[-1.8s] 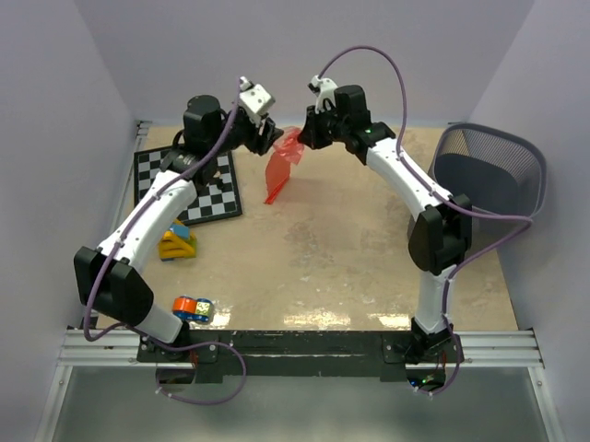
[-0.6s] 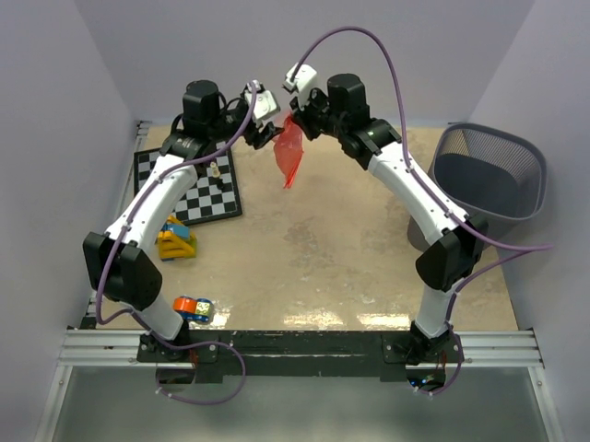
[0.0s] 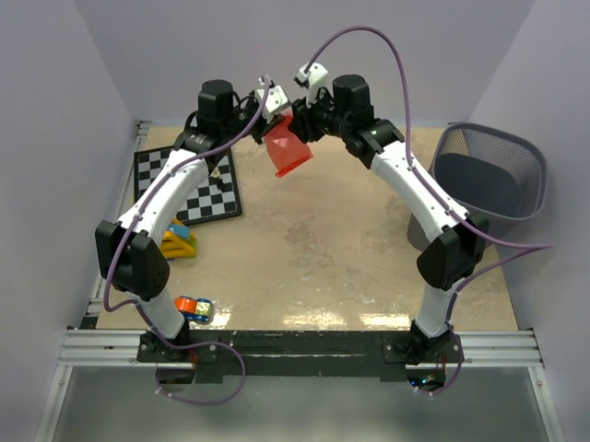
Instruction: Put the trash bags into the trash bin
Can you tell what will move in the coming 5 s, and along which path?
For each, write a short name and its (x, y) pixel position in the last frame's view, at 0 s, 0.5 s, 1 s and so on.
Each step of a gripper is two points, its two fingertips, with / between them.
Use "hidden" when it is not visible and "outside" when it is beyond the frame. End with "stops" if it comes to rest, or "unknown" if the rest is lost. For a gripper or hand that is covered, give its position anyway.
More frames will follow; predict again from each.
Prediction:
red plastic trash bag: (287, 145) (287, 150) (284, 154) (286, 153) (290, 157) (270, 143) (264, 133) (270, 138) (274, 153) (278, 156) (270, 153)
robot's left gripper: (285, 118)/(285, 118) (283, 125)/(283, 125) (269, 128)/(269, 128) (264, 127)/(271, 133) (271, 119)/(271, 119) (258, 117)/(258, 117) (252, 110)/(252, 110) (253, 123)/(260, 127) (248, 109)/(263, 123) (267, 124)/(269, 128) (247, 113)/(247, 113)
robot's right gripper: (290, 127)/(298, 120) (282, 134)/(282, 134) (294, 137)/(294, 137) (293, 138)/(293, 138) (284, 128)/(284, 128) (303, 135)/(314, 127) (270, 144)/(278, 132) (272, 128)/(272, 128) (274, 139)/(274, 139) (276, 139)/(276, 139) (286, 152)/(286, 152)

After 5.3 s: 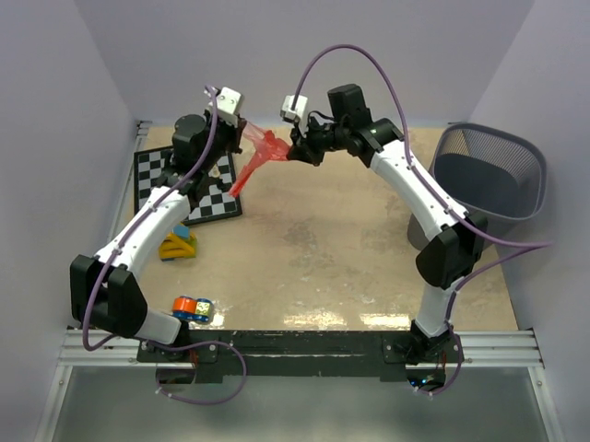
red plastic trash bag: (261, 153) (283, 157) (280, 168) (270, 164) (259, 147) (261, 136) (256, 136) (257, 140) (256, 140) (251, 145) (250, 151)
robot's left gripper: (243, 119)/(243, 119) (251, 142)/(264, 154) (253, 131)/(267, 152) (262, 146)/(262, 146) (244, 128)/(244, 128) (244, 121)/(244, 121) (246, 122)/(246, 122) (249, 123)/(249, 123) (247, 131)/(247, 131) (239, 134)/(239, 134) (241, 137)/(241, 137)
robot's right gripper: (289, 156)/(289, 156) (295, 143)/(295, 143) (290, 139)/(290, 139) (286, 139)/(286, 139) (284, 122)/(303, 104) (261, 125)/(272, 117) (251, 122)/(264, 114) (270, 112)/(270, 112) (282, 117)/(282, 117) (283, 138)/(294, 131) (272, 133)/(280, 117)

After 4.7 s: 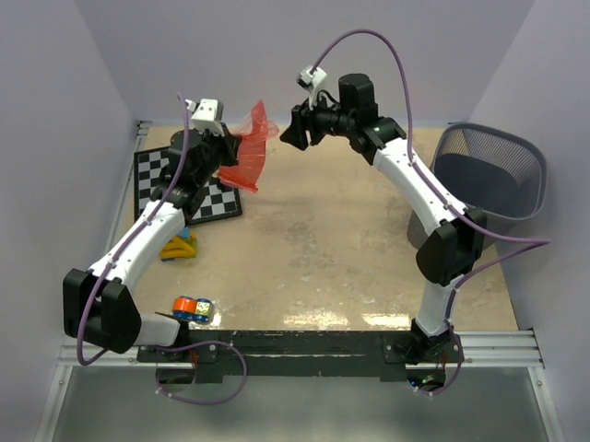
red plastic trash bag: (248, 150) (252, 152) (254, 155) (262, 154) (271, 153) (300, 156) (293, 158) (287, 157) (284, 150) (277, 155) (261, 157)
robot's left gripper: (239, 137)/(239, 137) (242, 138)/(242, 138) (246, 139)/(246, 139) (244, 139)/(244, 139) (239, 140)/(239, 140) (238, 147)/(254, 153) (258, 140)/(273, 150) (273, 141)/(283, 154) (274, 143)/(274, 143) (256, 141)/(256, 141) (248, 145)/(248, 145)
robot's right gripper: (280, 138)/(290, 126) (271, 133)/(278, 114) (267, 130)/(271, 110) (265, 137)/(265, 137) (293, 130)/(293, 130) (302, 125)/(302, 125) (288, 125)/(288, 125) (289, 127)/(289, 127) (291, 129)/(291, 129) (310, 148)/(310, 147) (297, 139)/(304, 118)

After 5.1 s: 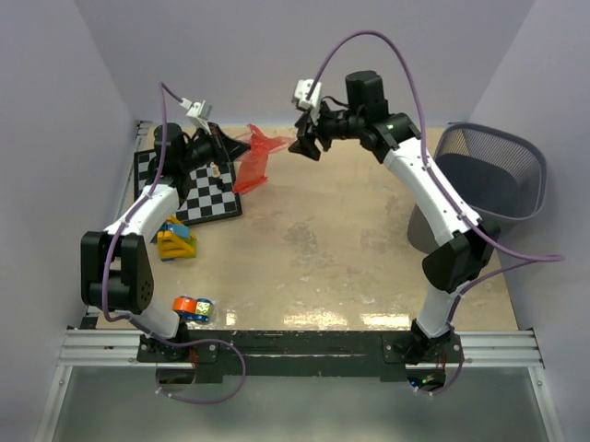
red plastic trash bag: (257, 157) (262, 164) (264, 160) (277, 154) (295, 171) (283, 175) (294, 178) (290, 179) (291, 169) (283, 152) (280, 152)
robot's left gripper: (249, 146)/(249, 146) (252, 148)/(252, 148) (253, 152)/(253, 152) (243, 146)/(243, 146) (241, 147)/(252, 155) (248, 148)/(261, 162) (256, 132)/(267, 146) (281, 138)/(286, 152) (281, 149)/(281, 149) (246, 138)/(246, 138) (242, 135)/(242, 135)
robot's right gripper: (290, 148)/(296, 126) (288, 155)/(292, 138) (282, 148)/(282, 148) (313, 143)/(313, 143) (298, 147)/(298, 147) (293, 144)/(293, 144) (291, 148)/(291, 148) (292, 150)/(292, 150) (302, 142)/(302, 142) (334, 150)/(334, 150) (344, 155)/(344, 155)

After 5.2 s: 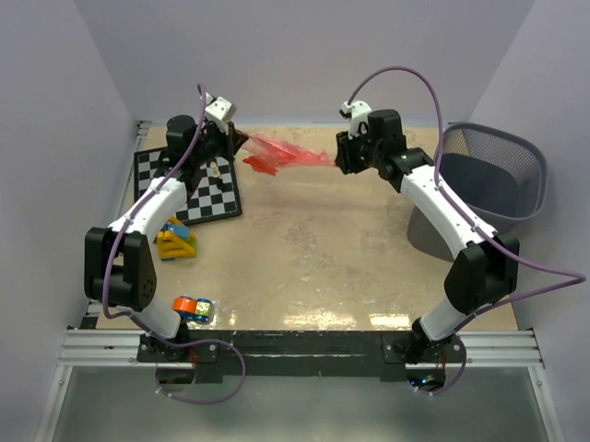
red plastic trash bag: (280, 154) (275, 169) (275, 169) (270, 165) (267, 159) (273, 156) (278, 159) (268, 165) (270, 171) (273, 169) (274, 165)
robot's left gripper: (248, 136)/(248, 136) (261, 140)/(261, 140) (260, 130)/(260, 130) (258, 123)/(258, 123) (256, 114)/(256, 114) (249, 119)/(249, 119) (246, 137)/(246, 137) (253, 140)/(253, 140) (257, 133)/(257, 133) (259, 128)/(259, 128) (260, 124)/(260, 124)
robot's right gripper: (336, 162)/(344, 158) (301, 164)/(308, 140) (293, 180)/(298, 158) (283, 180)/(284, 164) (278, 175)/(280, 166) (294, 161)/(294, 161) (321, 157)/(321, 157) (305, 162)/(315, 140) (294, 185)/(300, 160) (288, 185)/(289, 165) (287, 176)/(289, 162)

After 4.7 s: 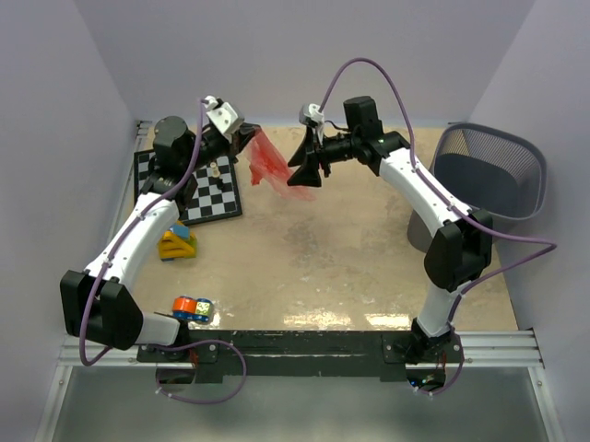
red plastic trash bag: (273, 167) (274, 164) (275, 160) (279, 151) (288, 144) (296, 142) (296, 141) (274, 164) (264, 179) (266, 174) (262, 147)
grey mesh trash bin: (478, 190) (478, 190) (478, 190) (478, 190) (478, 190) (478, 190) (478, 190) (478, 190) (478, 190) (453, 182) (367, 169)
robot's left gripper: (260, 127)/(260, 127) (260, 123)/(260, 123) (259, 121)/(259, 121) (245, 123)/(245, 123) (229, 125)/(229, 125) (221, 127)/(221, 127) (216, 126)/(216, 126) (249, 124)/(249, 124) (260, 129)/(260, 129) (260, 125)/(260, 125) (237, 75)/(237, 75)
robot's right gripper: (288, 183)/(288, 165) (288, 172)/(289, 164) (288, 172)/(288, 172) (317, 152)/(317, 152) (339, 149)/(339, 149) (362, 144)/(362, 144) (371, 143)/(371, 143) (361, 131)/(383, 121) (420, 159)/(454, 146) (422, 191)/(424, 190) (342, 192)/(342, 191)

